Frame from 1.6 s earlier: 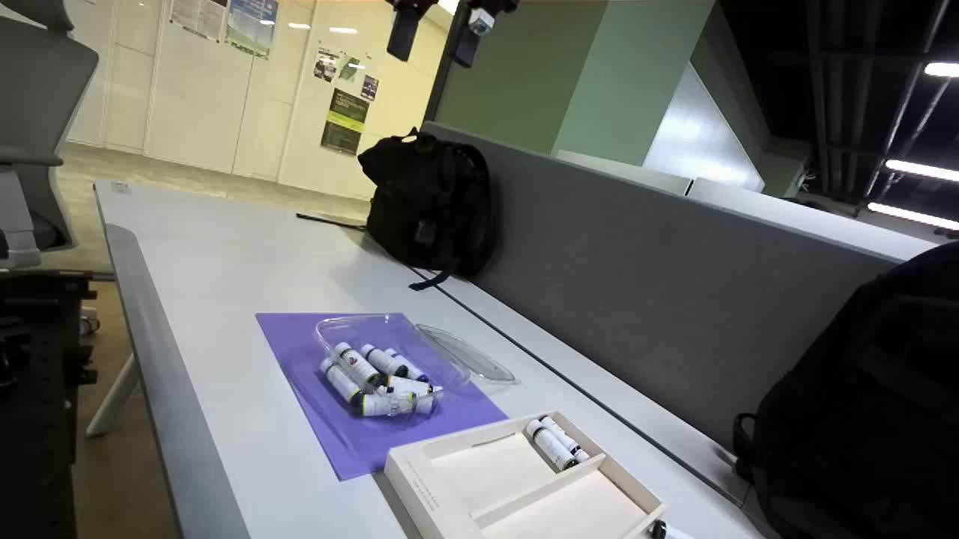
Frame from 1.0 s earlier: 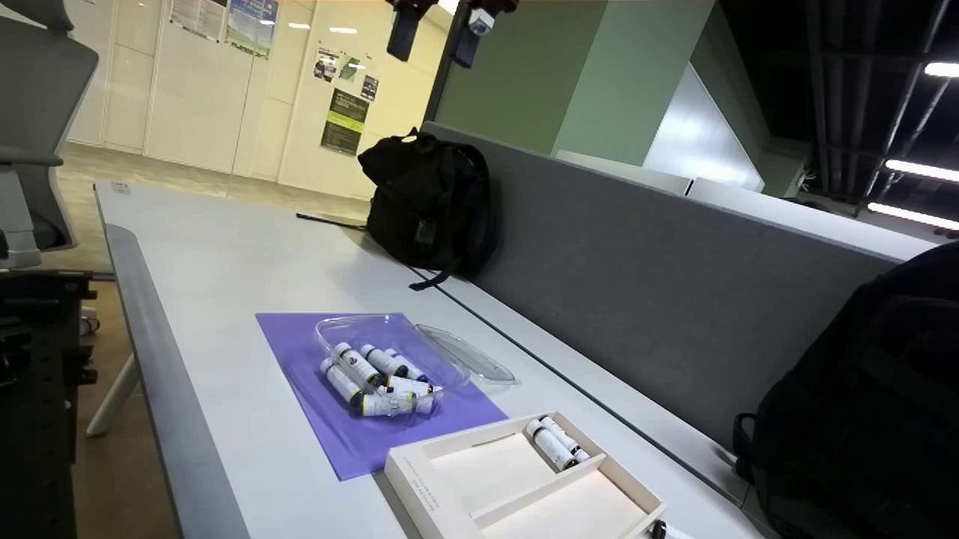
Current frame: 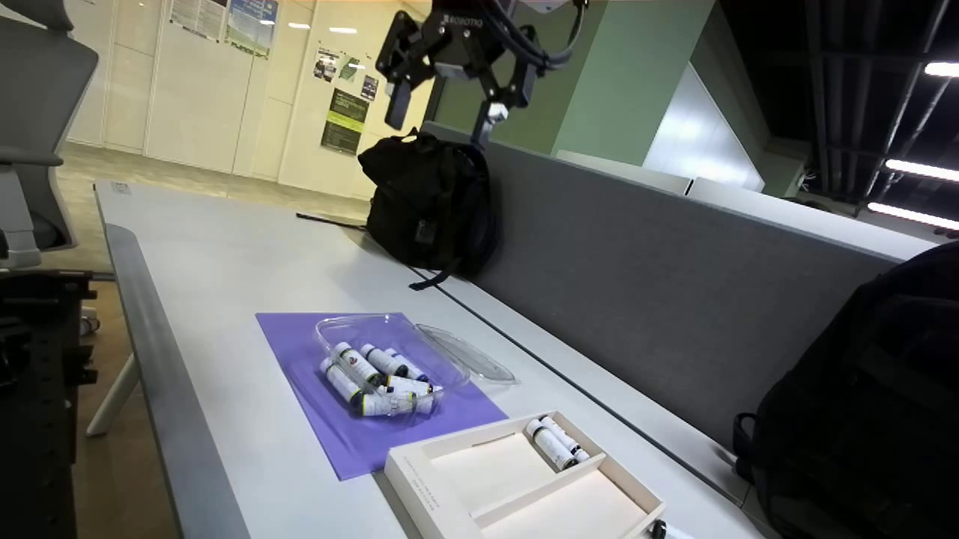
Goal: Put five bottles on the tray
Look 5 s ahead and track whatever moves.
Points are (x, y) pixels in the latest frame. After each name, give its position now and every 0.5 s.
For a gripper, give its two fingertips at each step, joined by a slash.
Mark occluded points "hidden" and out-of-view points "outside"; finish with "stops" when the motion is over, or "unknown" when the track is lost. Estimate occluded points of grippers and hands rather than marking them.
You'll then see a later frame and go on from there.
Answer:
white bottle with green base: (357, 364) (357, 364) (357, 364) (357, 364) (357, 364) (357, 364) (357, 364) (357, 364) (357, 364) (357, 364) (379, 368)
gripper: (477, 147)/(398, 129) (495, 214)/(418, 204) (505, 207)/(427, 202) (477, 251)/(408, 258) (446, 324)/(383, 328) (419, 350)/(361, 346) (408, 347)/(351, 341) (418, 349)/(361, 349) (418, 350)/(360, 350) (404, 358)/(347, 357) (409, 363)/(365, 370)

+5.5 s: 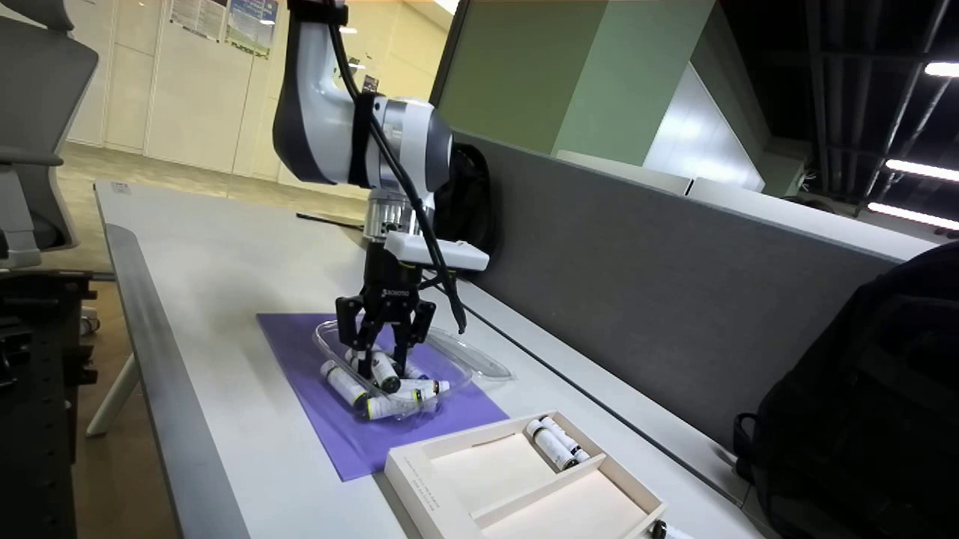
white bottle with green base: (382, 370) (384, 360) (404, 331) (442, 328) (524, 369) (569, 388) (598, 397) (581, 407) (548, 416) (518, 426) (527, 442)
white bottle with green base: (364, 371) (367, 363) (388, 335) (426, 334) (503, 378) (545, 396) (571, 404) (557, 411) (527, 417) (499, 425) (499, 437)
white bottle with dark base: (385, 367) (386, 361) (405, 335) (442, 333) (523, 376) (567, 396) (595, 405) (578, 413) (544, 422) (512, 430) (512, 436)
gripper: (396, 372)/(366, 376) (395, 371)/(363, 373) (418, 333)/(387, 334) (460, 333)/(423, 333) (544, 376)/(498, 378) (628, 400)/(578, 406) (630, 403)/(580, 409) (619, 408)/(574, 414) (577, 410)/(540, 416) (530, 422)/(497, 428) (531, 436)/(496, 444)

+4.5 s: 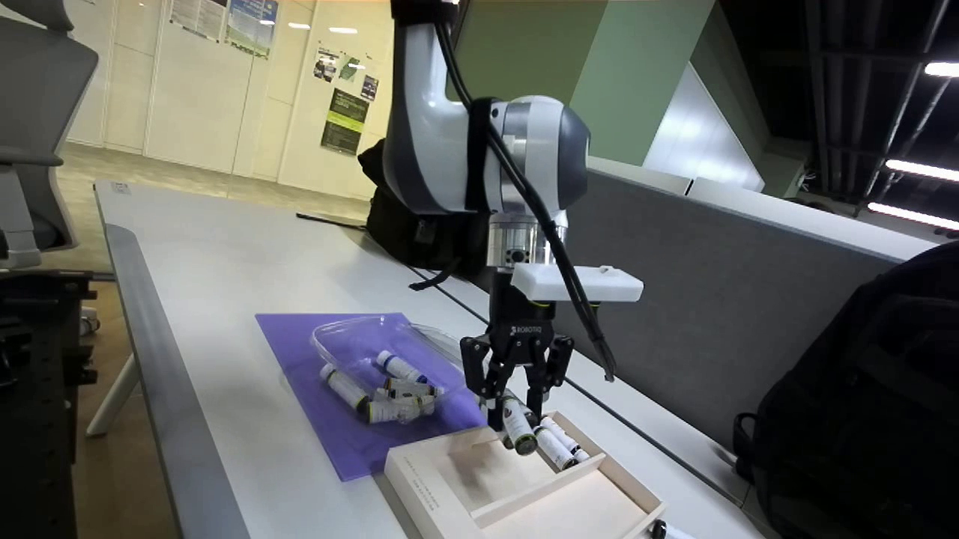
white bottle with green base: (517, 425) (527, 441) (536, 457) (544, 466) (545, 466) (545, 466) (540, 463) (531, 459) (523, 454) (525, 460) (531, 470)
white bottle with green base: (499, 424) (499, 436) (499, 448) (500, 457) (501, 457) (501, 457) (498, 462) (494, 470) (490, 478) (478, 485) (472, 485)
white bottle with dark base: (512, 430) (512, 436) (512, 442) (512, 445) (512, 445) (512, 445) (511, 450) (509, 459) (507, 467) (498, 478) (494, 477)
gripper: (531, 421)/(498, 427) (530, 437)/(496, 443) (548, 427)/(490, 437) (551, 423)/(494, 435) (546, 429)/(489, 440) (530, 426)/(478, 443) (508, 445)/(475, 454) (495, 449)/(463, 456) (504, 462)/(471, 471) (506, 461)/(465, 473) (550, 425)/(488, 437)

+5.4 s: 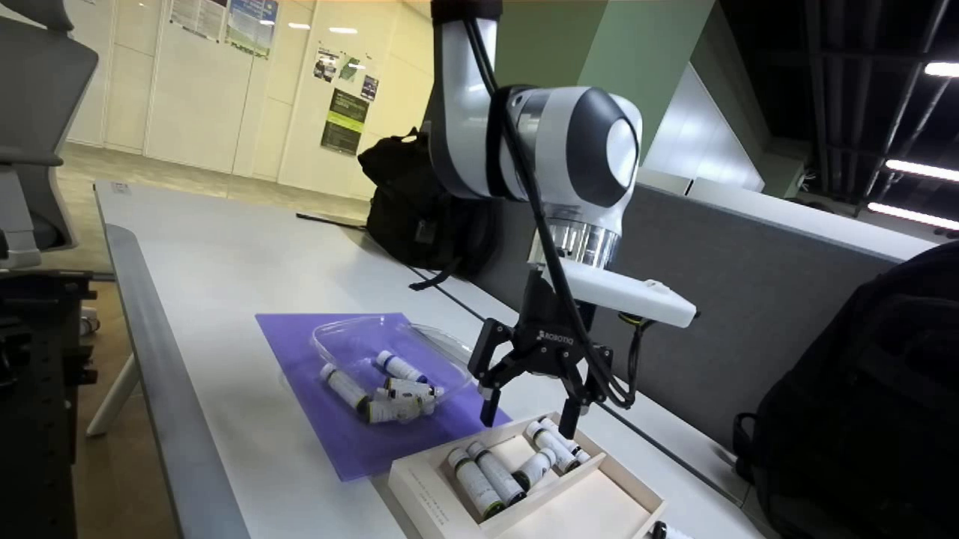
white bottle with green base: (533, 470) (531, 469) (530, 468) (530, 468) (529, 467) (527, 468) (524, 468) (525, 466) (521, 451) (511, 457) (510, 455)
gripper: (563, 434)/(490, 424) (556, 440)/(485, 417) (555, 442)/(484, 419) (565, 458)/(495, 438) (561, 464)/(494, 447) (537, 473)/(506, 464) (530, 472)/(510, 468) (530, 464)/(510, 464) (522, 442)/(505, 446) (517, 436)/(482, 446) (535, 399)/(484, 409)

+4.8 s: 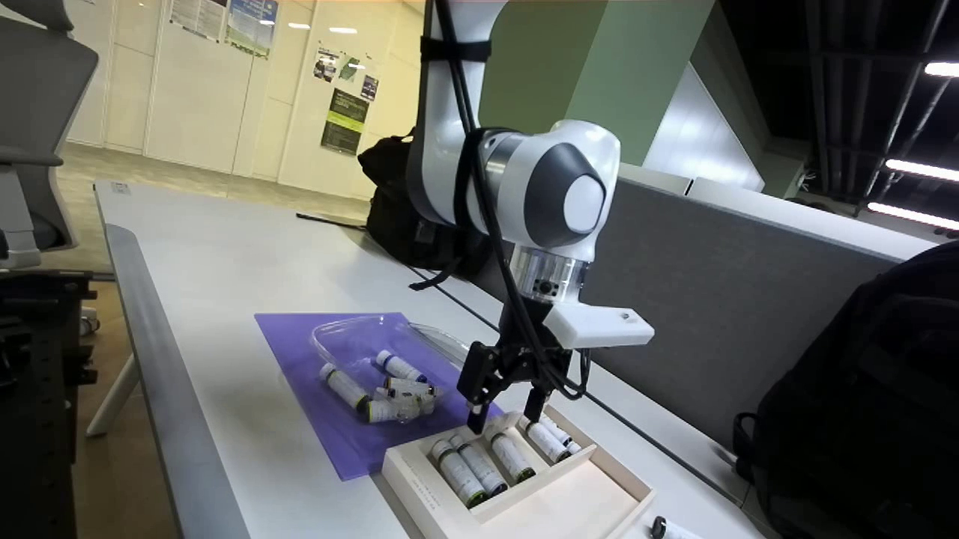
gripper: (528, 419)/(478, 431) (559, 393)/(506, 401) (611, 410)/(561, 424) (631, 403)/(584, 422) (771, 390)/(752, 424) (790, 391)/(770, 422) (762, 420)/(758, 463) (743, 478)/(750, 538) (730, 513)/outside (733, 521)/outside (700, 522)/outside

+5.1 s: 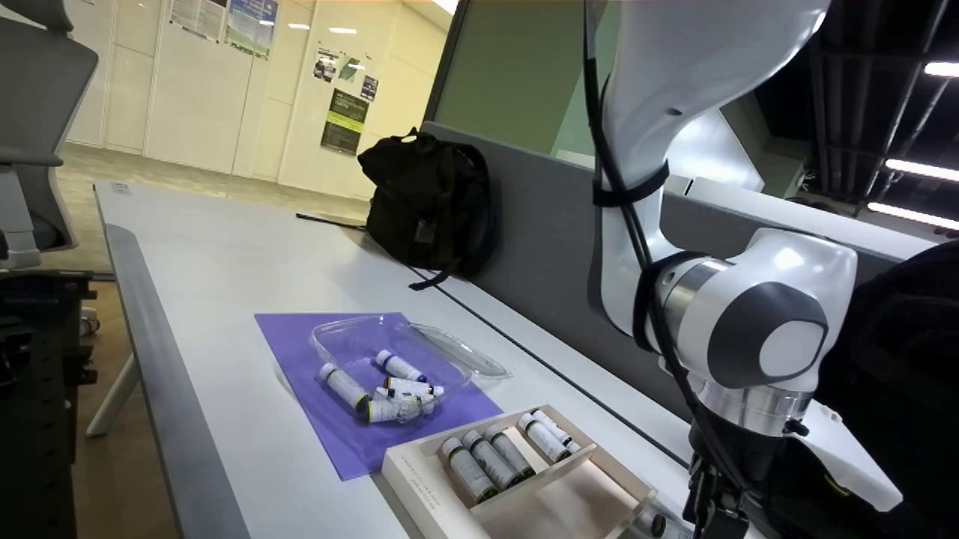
white bottle with green base: (469, 470) (469, 470) (469, 470) (469, 470) (469, 470) (469, 470) (469, 470) (469, 470) (469, 470) (469, 470) (484, 484)
white bottle with dark base: (679, 535) (682, 521) (703, 481) (663, 433) (642, 415) (601, 409) (542, 401) (484, 393) (481, 390) (484, 392) (503, 416)
gripper: (693, 523)/outside (686, 523)/outside (696, 479)/(710, 495) (647, 415)/(664, 427) (647, 419)/(664, 431) (596, 392)/(613, 401) (540, 378)/(558, 383) (472, 392)/(489, 397) (469, 392)/(486, 396) (478, 376)/(496, 379) (485, 416)/(504, 414)

